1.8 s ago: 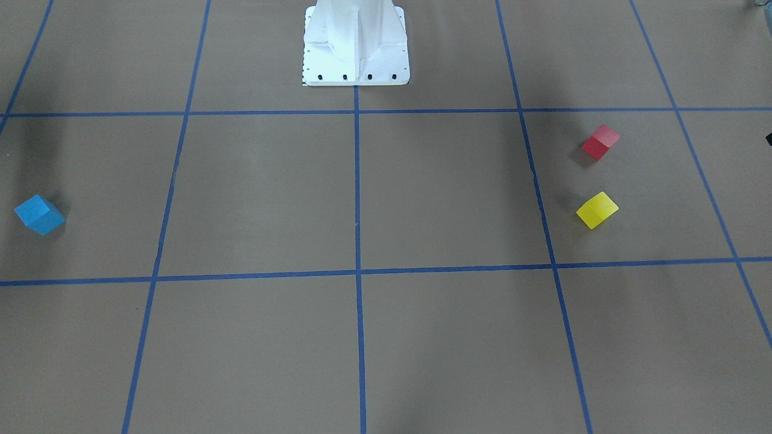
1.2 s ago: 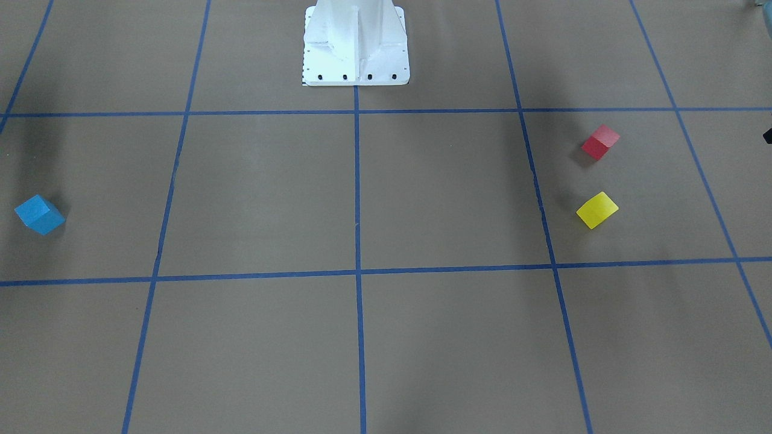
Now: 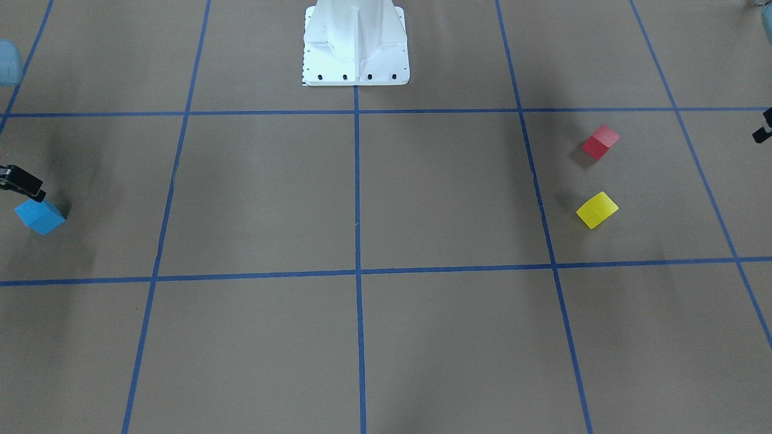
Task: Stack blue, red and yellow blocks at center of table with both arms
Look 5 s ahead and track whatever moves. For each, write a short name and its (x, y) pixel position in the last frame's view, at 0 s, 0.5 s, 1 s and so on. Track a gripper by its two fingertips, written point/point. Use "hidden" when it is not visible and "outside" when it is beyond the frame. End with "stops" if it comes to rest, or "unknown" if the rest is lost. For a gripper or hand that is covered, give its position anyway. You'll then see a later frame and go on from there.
blue block: (40, 215) (40, 215) (40, 215) (40, 215) (40, 215) (40, 215) (41, 215) (42, 216) (92, 215) (161, 214) (231, 212)
robot's right gripper: (43, 195)/outside (45, 200)/(5, 186) (44, 210)/(8, 192) (44, 215)/(9, 195) (47, 220)/(16, 197) (50, 221)/(19, 198) (56, 222)/(25, 198) (53, 221)/(29, 202) (62, 220)/(43, 207) (124, 229)/(103, 220) (241, 216)/(217, 212)

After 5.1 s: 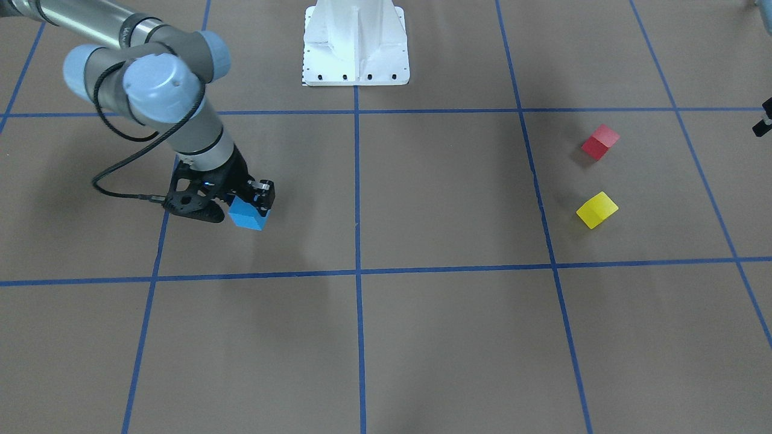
blue block: (249, 212) (284, 208) (319, 203) (353, 199) stops
robot's right gripper: (265, 210)/(240, 205) (336, 188)/(311, 185) (364, 194)/(339, 193) (366, 196)/(342, 195) (367, 195)/(343, 195) (370, 193)/(346, 194) (370, 194)/(347, 195) (370, 195)/(346, 195) (370, 195)/(346, 196) (371, 197)/(346, 197) (381, 193)/(340, 195)

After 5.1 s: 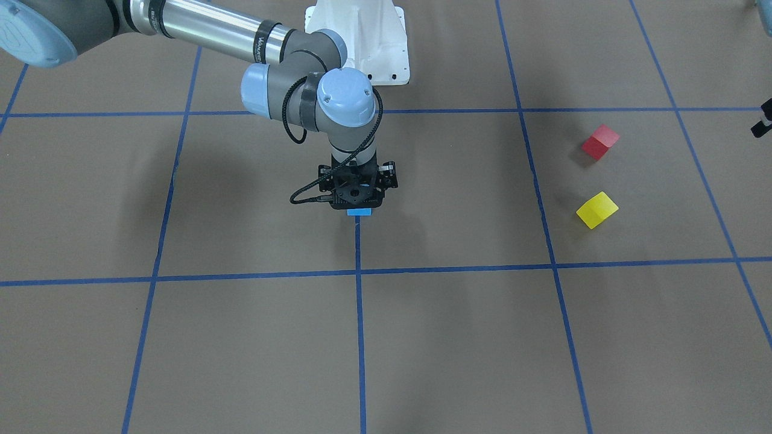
red block: (600, 142) (600, 142) (600, 142) (600, 142) (600, 142) (600, 142) (600, 142) (569, 145) (510, 150) (455, 163) (401, 181)
robot's left gripper: outside/(755, 135) (755, 149)/(714, 153) (695, 158)/(656, 162) (647, 143)/(616, 152) (628, 130)/(602, 143) (614, 132)/(588, 147) (607, 134)/(584, 148) (591, 135)/(575, 143) (530, 145)/(510, 148) (451, 158)/(425, 155) (398, 185)/(371, 182)
robot's right gripper: (381, 193)/(340, 195) (346, 186)/(302, 188) (269, 180)/(224, 182) (240, 182)/(195, 184) (237, 182)/(192, 185) (231, 183)/(186, 185) (228, 184)/(183, 185) (227, 185)/(182, 186) (220, 187)/(175, 188) (177, 196)/(130, 197) (134, 201)/(84, 203)

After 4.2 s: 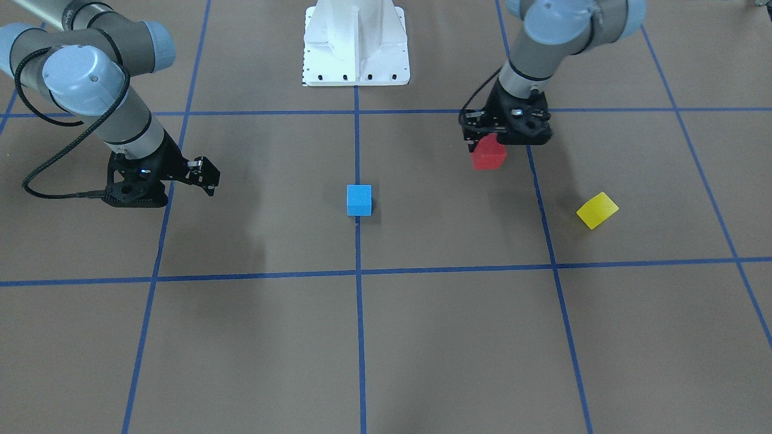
red block: (489, 152) (435, 170) (386, 186) (375, 187) (365, 188) (358, 188) stops
robot's left gripper: (498, 150)/(475, 151) (427, 168)/(401, 164) (392, 190)/(365, 186) (383, 185)/(358, 180) (377, 182)/(352, 178) (370, 187)/(346, 185) stops
robot's right gripper: (211, 190)/(165, 190) (155, 199)/(106, 201) (123, 201)/(72, 203) (101, 201)/(49, 204) stops

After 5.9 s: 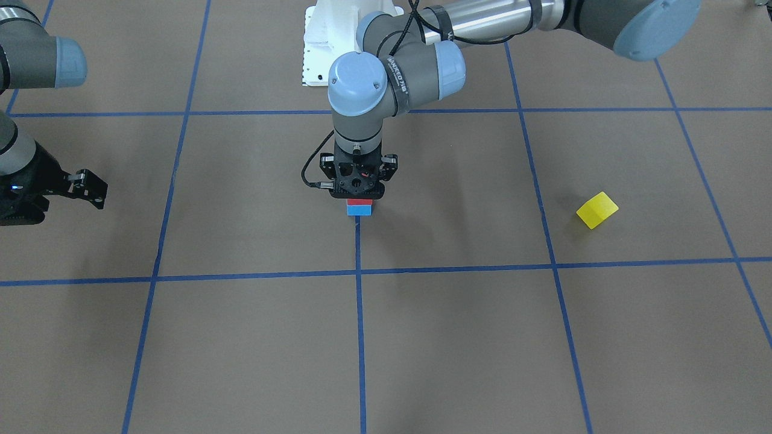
robot's left gripper: (371, 187)/(346, 186) (371, 186)/(347, 186) (371, 186)/(346, 185) (370, 186)/(346, 185) (369, 186)/(345, 185) (372, 186)/(343, 184) (378, 182)/(336, 179) (421, 168)/(375, 163) (535, 170)/(490, 172) (614, 182)/(573, 191) (618, 197)/(583, 211)

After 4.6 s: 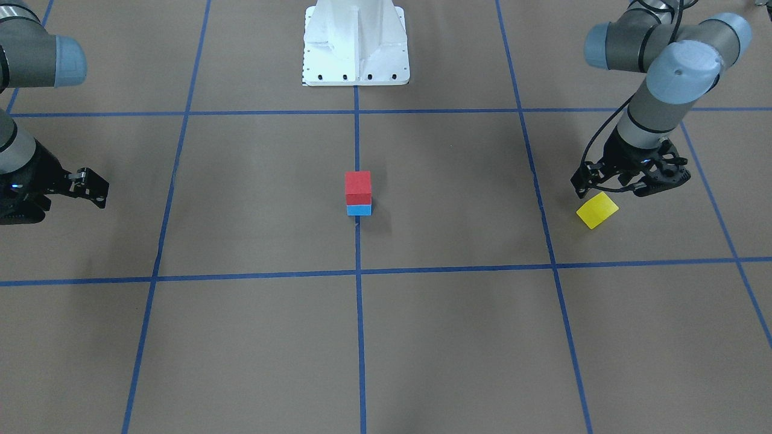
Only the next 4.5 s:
yellow block: (597, 210) (597, 210) (596, 209) (585, 205) (574, 201) (532, 194) (445, 183) (377, 176) (366, 179) (358, 181)
robot's left gripper: (618, 184)/(579, 195) (617, 199)/(583, 213) (617, 206)/(584, 220) (616, 207)/(586, 221) (592, 200)/(574, 209) (536, 200)/(516, 204) (448, 193)/(422, 194) (379, 175)/(351, 176) (369, 181)/(342, 183) (370, 181)/(343, 182)

